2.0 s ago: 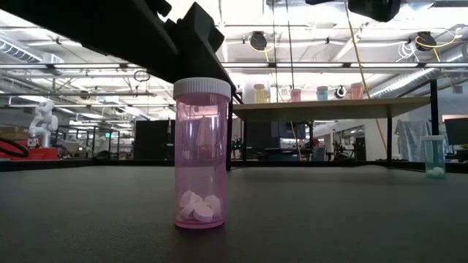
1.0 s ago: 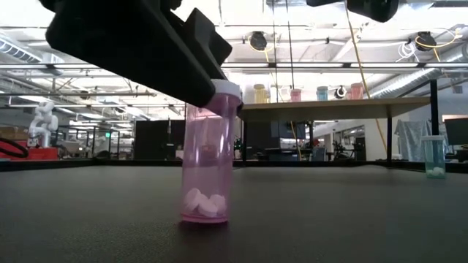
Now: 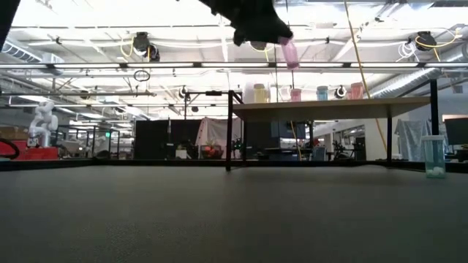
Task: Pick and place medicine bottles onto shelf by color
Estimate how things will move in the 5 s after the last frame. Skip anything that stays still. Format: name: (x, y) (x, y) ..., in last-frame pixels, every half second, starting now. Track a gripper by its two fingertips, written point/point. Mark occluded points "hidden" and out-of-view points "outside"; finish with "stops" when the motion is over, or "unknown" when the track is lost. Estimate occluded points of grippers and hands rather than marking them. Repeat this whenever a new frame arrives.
pink pill bottle: (289, 53) (296, 73) (295, 85) (293, 95) stops
robot's left gripper: (287, 43)/(291, 38) (293, 63)/(298, 60) (295, 72)/(298, 71) (291, 86)/(295, 85) (294, 83)/(298, 82) (295, 83)/(299, 82) (293, 83)/(301, 80) (280, 45)/(290, 40) (260, 27)/(269, 19) (250, 41)/(257, 35) (281, 35)/(285, 26)
robot's right gripper: outside outside outside/(363, 5) outside/(361, 7) outside/(361, 8) outside/(359, 7) outside/(358, 6) (355, 9)/(363, 22) (321, 0)/(328, 14) (384, 72)/(392, 81) (442, 87)/(442, 94)

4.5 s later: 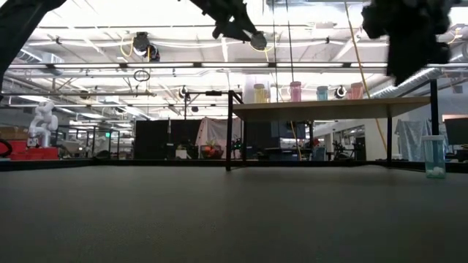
teal pill bottle: (434, 156) (434, 156) (434, 156) (434, 156) (434, 156) (434, 156) (433, 156) (432, 157) (430, 158) (426, 163) (424, 169)
robot's left gripper: (250, 41)/(257, 35) (281, 35)/(285, 26) (330, 20)/(338, 8) (355, 79)/(371, 67) (338, 100)/(354, 91) (334, 109)/(346, 103) (330, 111)/(341, 104) (335, 106)/(345, 98) (336, 105)/(346, 97) (334, 108)/(344, 100) (329, 112)/(341, 104)
robot's right gripper: (384, 72)/(392, 81) (442, 87)/(442, 94) outside outside (436, 120)/(436, 124) (433, 126)/(432, 129) (430, 130)/(431, 133) (406, 116)/(408, 123) (429, 121)/(428, 128) (433, 135)/(426, 138) (424, 136)/(438, 141)

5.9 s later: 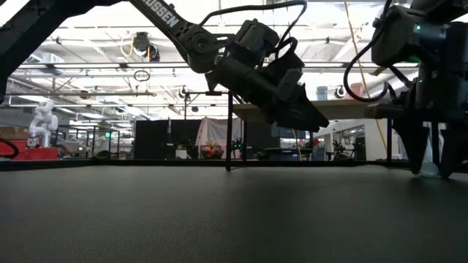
teal pill bottle: (429, 170) (385, 108) (340, 45) hidden hidden hidden (309, 1) (308, 7) (307, 16) (313, 36) (321, 60)
robot's left gripper: (316, 129)/(324, 124) (308, 102)/(317, 91) (313, 41)/(315, 16) outside outside outside outside outside (300, 5)/outside (334, 36)/(340, 30) (334, 55)/(341, 51)
robot's right gripper: (416, 167)/(443, 170) (396, 148)/(406, 152) (337, 57)/(338, 65) outside/(317, 2) outside (308, 1)/(309, 7) (305, 8)/(307, 13) (303, 16)/(305, 21) (332, 10)/(342, 16) (351, 7)/(363, 10) (353, 6)/(366, 9)

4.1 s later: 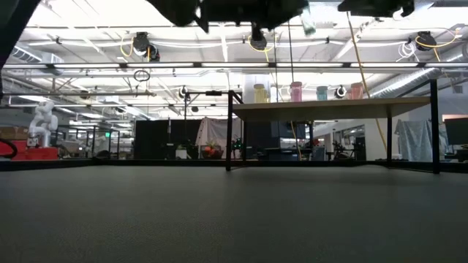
teal pill bottle: (306, 18) (315, 41) (323, 65) (329, 79) (330, 82) (333, 83) (332, 85) (332, 87) (331, 89) stops
robot's left gripper: (302, 12)/(307, 4) (340, 42)/(347, 36) (331, 64)/(338, 60) (329, 72)/(336, 68) (329, 72)/(335, 69) (333, 76)/(339, 74) (333, 79)/(339, 77) (332, 80)/(338, 78) (331, 82)/(339, 79) (329, 78)/(339, 75) (311, 46)/(321, 40)
robot's right gripper: (338, 9)/(349, 15) (352, 6)/(364, 10) stops

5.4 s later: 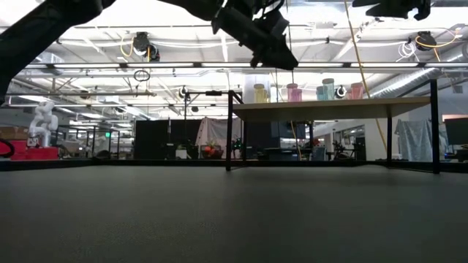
robot's left gripper: (293, 67)/(298, 63) (284, 72)/(286, 71) (283, 73)/(284, 72) (279, 78)/(279, 78) (279, 79)/(280, 79) (276, 81)/(276, 81) stops
robot's right gripper: (353, 6)/(365, 14) (353, 6)/(364, 15) (311, 5)/(316, 10) (302, 61)/(302, 61) (302, 85)/(302, 85) (299, 88)/(299, 88) (299, 88)/(299, 88) (300, 88)/(300, 88) (303, 91)/(303, 91) stops

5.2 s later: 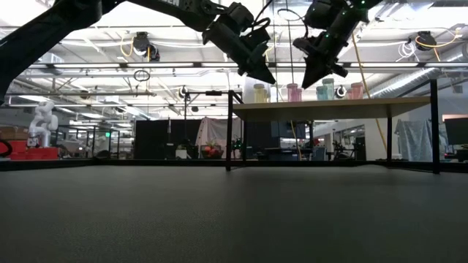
robot's left gripper: (274, 82)/(275, 82) (278, 81)/(278, 80) (273, 70)/(273, 69) (271, 64)/(271, 64) (270, 65)/(271, 65) (273, 73)/(273, 73) (280, 82)/(280, 82) (287, 83)/(287, 83) (286, 86)/(286, 86) (288, 83)/(288, 83) (291, 81)/(291, 81)
robot's right gripper: (304, 87)/(304, 87) (311, 72)/(311, 72) (337, 60)/(337, 60) (336, 94)/(336, 94) (331, 96)/(331, 96) (324, 78)/(324, 78) (310, 47)/(310, 47) (303, 45)/(303, 45) stops

